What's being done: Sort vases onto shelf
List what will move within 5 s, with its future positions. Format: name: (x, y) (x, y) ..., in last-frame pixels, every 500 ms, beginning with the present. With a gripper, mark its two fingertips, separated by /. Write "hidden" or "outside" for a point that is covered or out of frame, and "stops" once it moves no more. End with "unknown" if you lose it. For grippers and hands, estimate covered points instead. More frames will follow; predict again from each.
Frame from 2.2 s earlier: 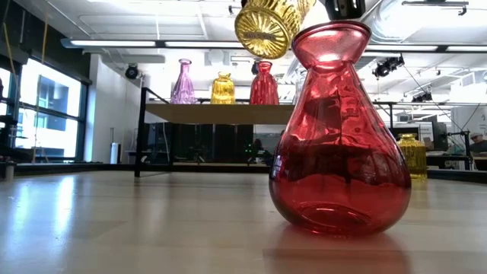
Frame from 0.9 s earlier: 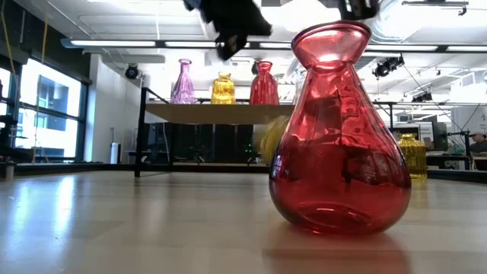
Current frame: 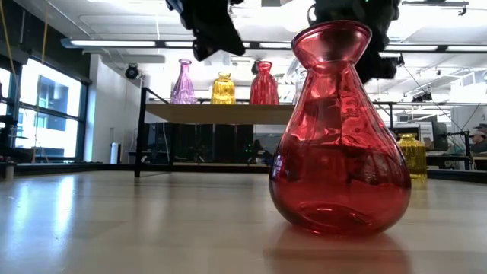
yellow embossed glass vase: (306, 161) (304, 161) (294, 162) (283, 162) (289, 162) (299, 162) (293, 162) (287, 162) (291, 162) (282, 162) (282, 162)
robot's left gripper: (244, 53)/(244, 53) (232, 42)/(232, 42) (228, 41)/(228, 41) (214, 84)/(214, 84) (219, 83)/(219, 83) (222, 81)/(222, 81) (224, 83)/(224, 83) (225, 87)/(225, 87) (234, 96)/(234, 96) (250, 76)/(250, 76) (250, 76)/(250, 76)
robot's right gripper: (331, 95)/(339, 101) (321, 121)/(330, 125) (301, 128)/(311, 133) (298, 144)/(308, 149) (278, 131)/(289, 139) (286, 125)/(297, 134) (311, 141)/(323, 147) (273, 124)/(285, 135) (282, 132)/(293, 139) (297, 142)/(308, 146) (289, 144)/(299, 149)

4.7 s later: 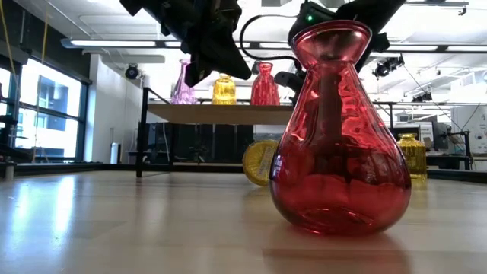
robot's left gripper: (250, 76)/(250, 76) (250, 76)/(250, 76) (250, 76)/(250, 76) (248, 66)/(248, 65) (268, 90)/(269, 90) (270, 95)/(270, 95) (269, 94)/(269, 94) (259, 101)/(259, 101) (257, 104)/(257, 104) (258, 104)/(258, 104) (247, 105)/(247, 104)
robot's right gripper: (292, 143)/(302, 148) (290, 144)/(300, 149) (296, 145)/(308, 150) (304, 130)/(316, 136) (316, 134)/(327, 139) (309, 139)/(319, 145) (305, 142)/(315, 148) (346, 83)/(353, 92) (346, 86)/(351, 99) (330, 118)/(336, 131) (310, 134)/(315, 147)

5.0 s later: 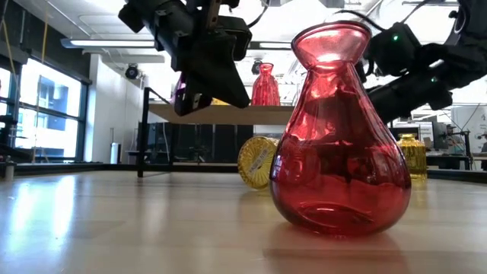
yellow embossed glass vase: (272, 162) (272, 162) (272, 162) (273, 162) (273, 163) (273, 161) (273, 159) (273, 150) (277, 125) (284, 98) (285, 77)
robot's left gripper: (247, 105)/(247, 104) (245, 106)/(245, 106) (256, 128)/(256, 127) (253, 151)/(253, 151) (252, 155)/(252, 155) (252, 155)/(252, 155) (250, 154)/(250, 153) (251, 141)/(251, 141) (244, 120)/(244, 120) (239, 88)/(239, 88) (229, 28)/(229, 28)
robot's right gripper: (310, 134)/(315, 147) (310, 142)/(315, 155) (306, 145)/(311, 158) (304, 144)/(309, 158) (311, 144)/(316, 159) (316, 154)/(318, 158) (314, 149)/(314, 150) (316, 140)/(316, 140) (318, 123)/(318, 123) (325, 92)/(325, 92) (319, 45)/(319, 45)

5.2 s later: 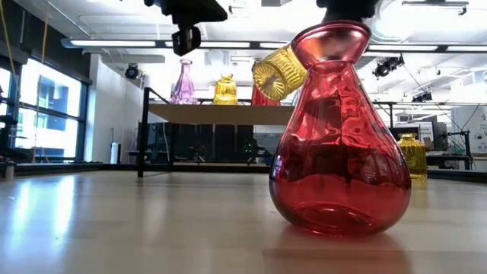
yellow embossed glass vase: (285, 69) (253, 60) (227, 57) (222, 64) (223, 68) (224, 70) (220, 68) (221, 69) (222, 70) (227, 74) (229, 78)
robot's left gripper: (226, 19)/(226, 18) outside outside outside outside outside (130, 25)/(130, 25) (128, 65)/(128, 65) (129, 84)/(129, 84) stops
robot's right gripper: (313, 44)/(313, 44) (276, 36)/(276, 36) (241, 27)/(241, 27) (235, 36)/(235, 36) (233, 40)/(233, 40) (231, 42)/(231, 42) (231, 42)/(231, 42) (233, 45)/(233, 45) (233, 45)/(233, 45) (235, 46)/(235, 46) (239, 58)/(239, 58)

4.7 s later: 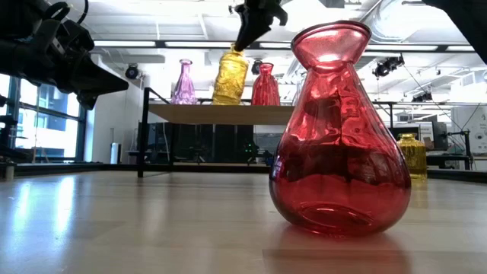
yellow embossed glass vase: (231, 76) (227, 80) stops
robot's right gripper: (240, 51)/(240, 51) (235, 57)/(235, 57) (234, 56)/(234, 56) (233, 60)/(232, 60) (231, 60)/(230, 59) (229, 58)/(228, 58) (227, 63)/(227, 62) (227, 61)/(226, 61) (227, 61)/(226, 60) (229, 56)/(228, 55) (248, 42)/(247, 42)

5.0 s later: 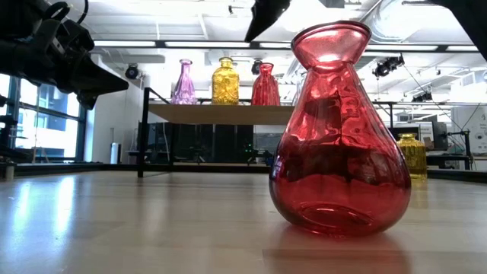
robot's left gripper: (129, 86)/(128, 86) (129, 86)/(129, 86) (132, 88)/(132, 88) (132, 88)/(132, 88) (132, 88)/(132, 88) (132, 88)/(132, 88) (132, 88)/(132, 88) (132, 88)/(132, 88) (132, 88)/(132, 88) (131, 67)/(131, 67) (113, 33)/(113, 33)
robot's right gripper: (248, 42)/(247, 42) (266, 33)/(266, 36) (276, 7)/(276, 12) outside (343, 25)/(341, 32) (377, 49)/(372, 55) (388, 64)/(382, 70) (386, 73)/(381, 79) stops

